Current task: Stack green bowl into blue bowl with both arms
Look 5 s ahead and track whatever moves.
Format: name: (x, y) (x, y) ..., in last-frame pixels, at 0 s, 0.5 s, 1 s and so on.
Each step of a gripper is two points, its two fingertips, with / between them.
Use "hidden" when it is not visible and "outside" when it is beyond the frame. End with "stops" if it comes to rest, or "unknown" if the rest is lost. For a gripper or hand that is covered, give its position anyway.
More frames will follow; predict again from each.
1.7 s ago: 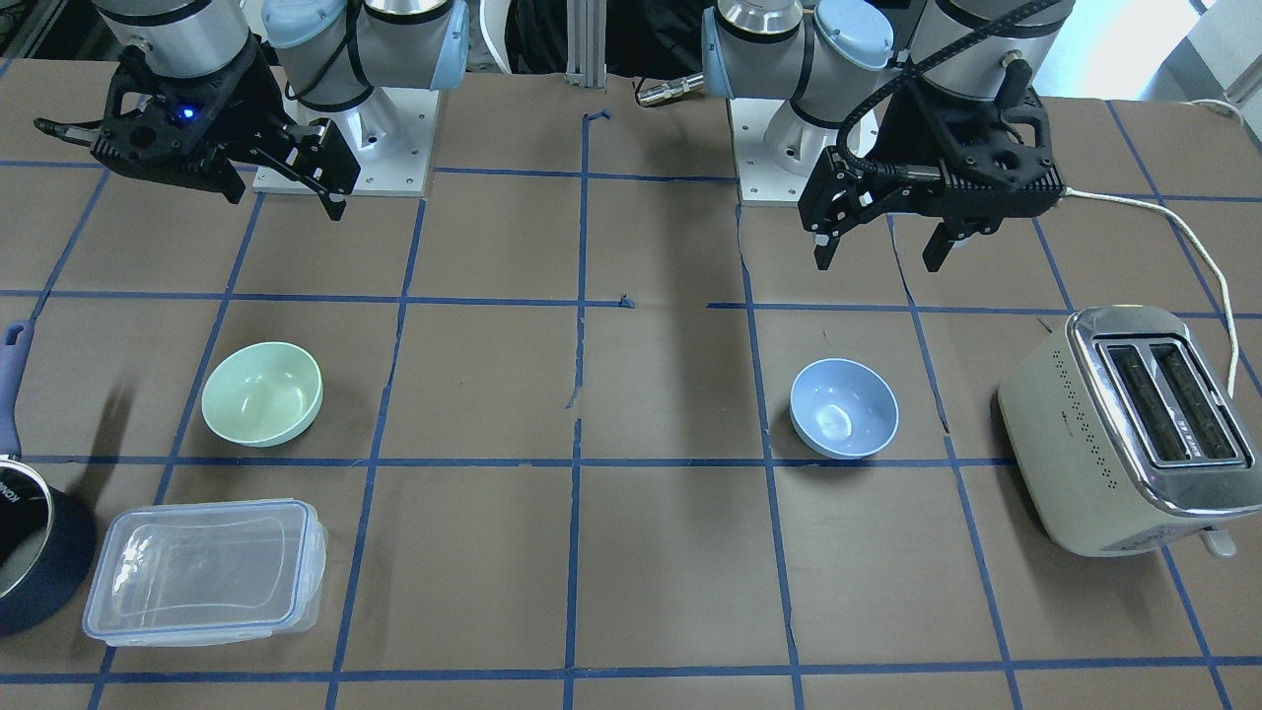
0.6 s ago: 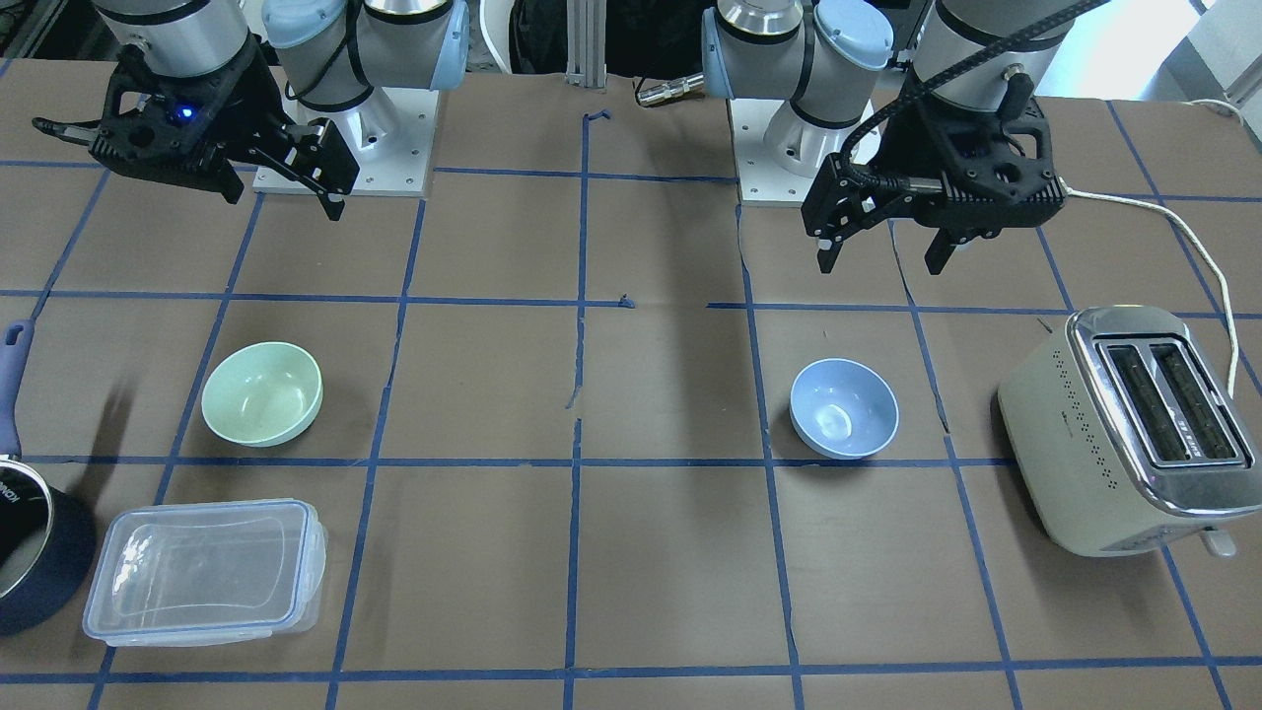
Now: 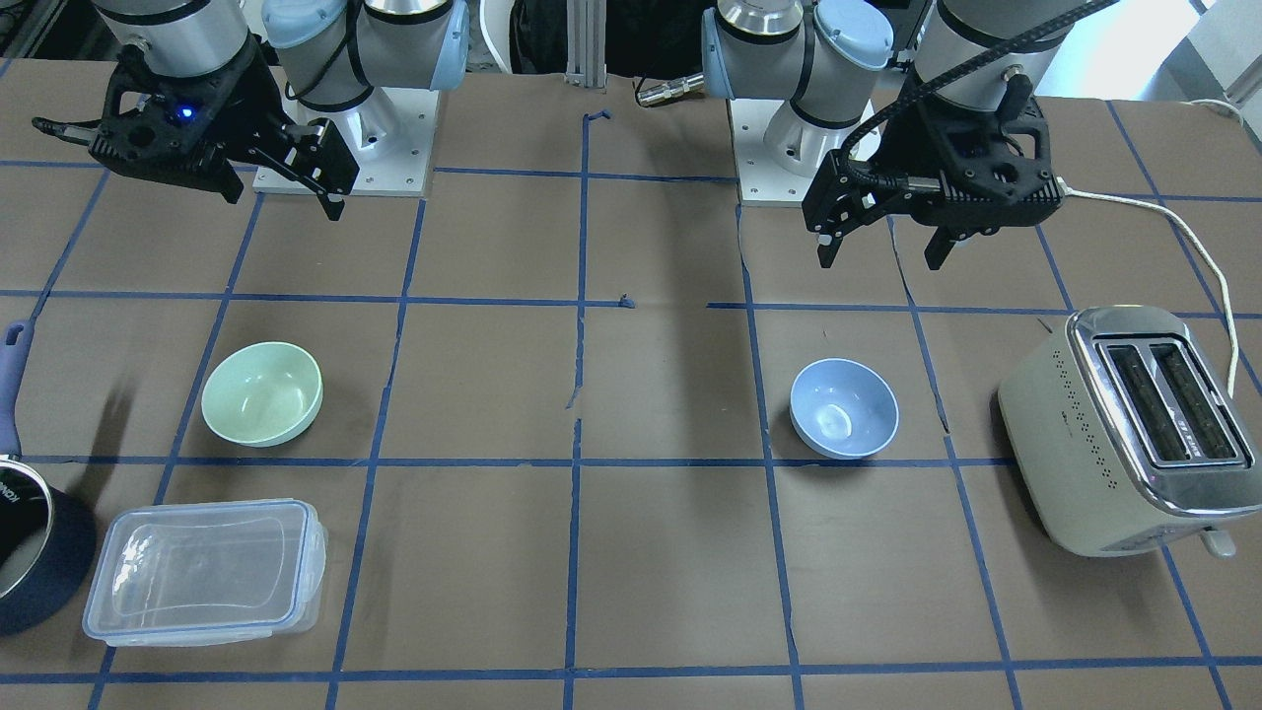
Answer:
blue bowl: (844, 408) (844, 408) (844, 408) (844, 408) (844, 408) (844, 408) (844, 408) (838, 410) (809, 418) (781, 425) (738, 426)
robot's left gripper: (930, 258)/(831, 260) (929, 258)/(830, 259) (928, 259)/(829, 259) (928, 258)/(829, 259) (935, 270)/(838, 267) (971, 332)/(891, 328) (930, 373)/(863, 373) (909, 392)/(860, 392) (884, 407)/(880, 406) (872, 421)/(868, 421) (756, 420)/(753, 420)
robot's right gripper: (335, 214)/(242, 197) (335, 214)/(242, 198) (335, 214)/(242, 198) (335, 214)/(241, 197) (334, 214)/(241, 197) (338, 227)/(247, 211) (337, 306)/(248, 295) (313, 375)/(227, 378) (321, 399)/(241, 402) (341, 400)/(266, 404) (343, 392)/(287, 395)

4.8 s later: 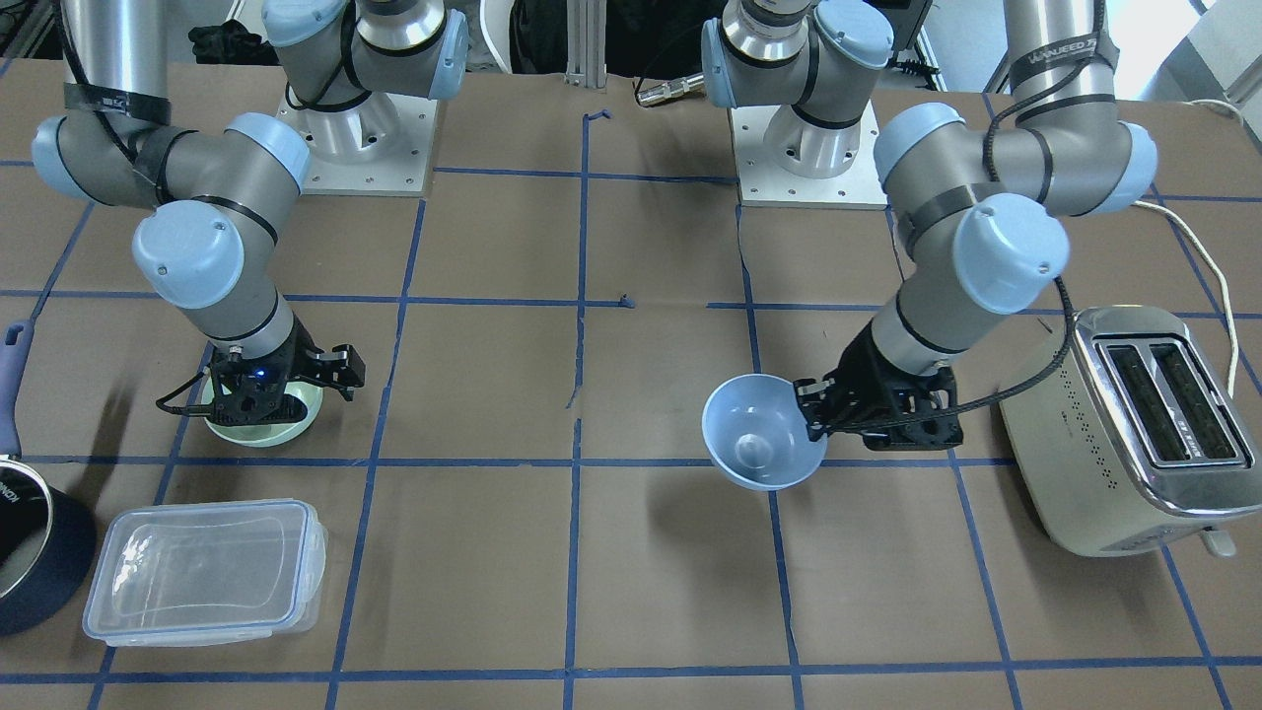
green bowl: (262, 392) (237, 390) (212, 387) (199, 387) (246, 400) (325, 402) (443, 394) (508, 386) (555, 379) (563, 381) (568, 385)
blue bowl: (763, 430) (696, 419) (629, 408) (574, 398) stops
robot's left gripper: (818, 428)/(814, 428) (671, 410)/(667, 410) (633, 396)/(630, 397) (627, 389)/(623, 389) (673, 399)/(622, 405) (826, 375)/(743, 379) (903, 309)/(811, 314) (895, 286)/(802, 289) stops
robot's right gripper: (347, 394)/(278, 398) (322, 391)/(307, 392) (301, 387)/(297, 387) (258, 381)/(254, 381) (283, 390)/(279, 390) (409, 410)/(404, 410) (518, 405)/(514, 404) (583, 399)/(580, 398) (611, 393)/(608, 392) (617, 394)/(613, 392) (643, 408)/(595, 394)

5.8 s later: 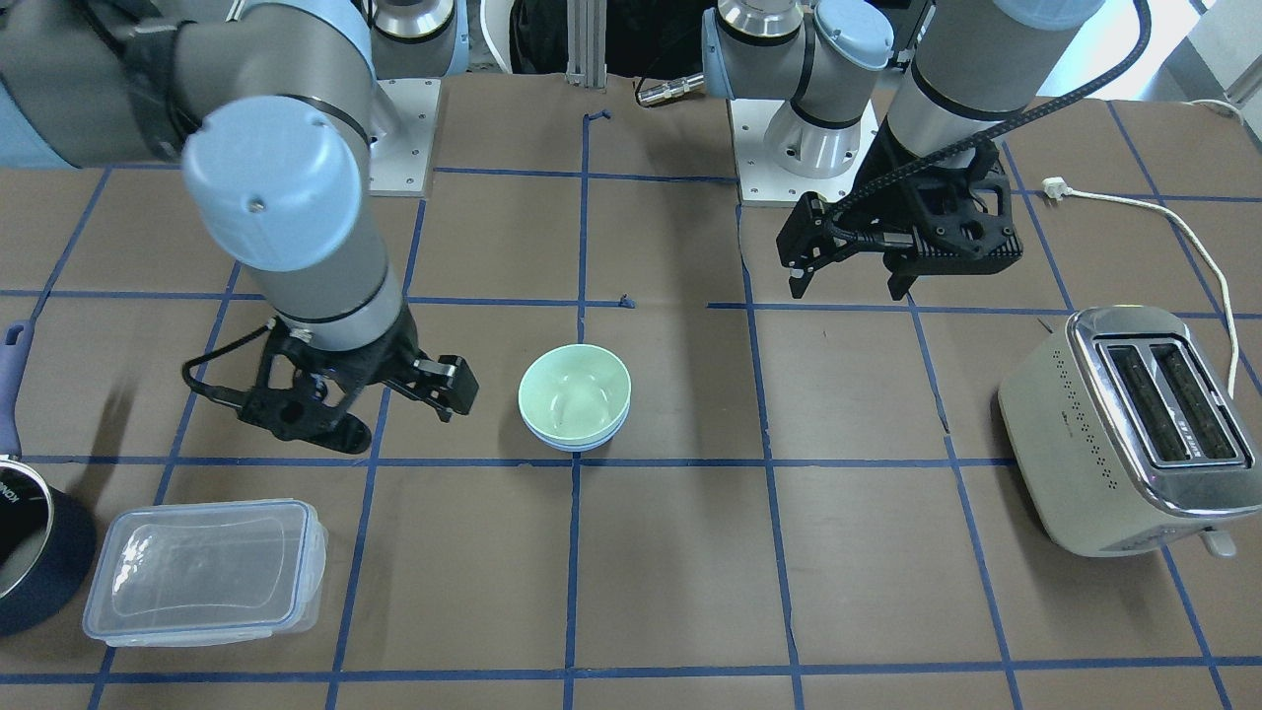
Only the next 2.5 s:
robot's right gripper: (446, 411)/(358, 385) (361, 357)/(271, 333) (358, 291)/(261, 282) (357, 260)/(258, 258) (352, 243)/(252, 242) (350, 243)/(250, 241)

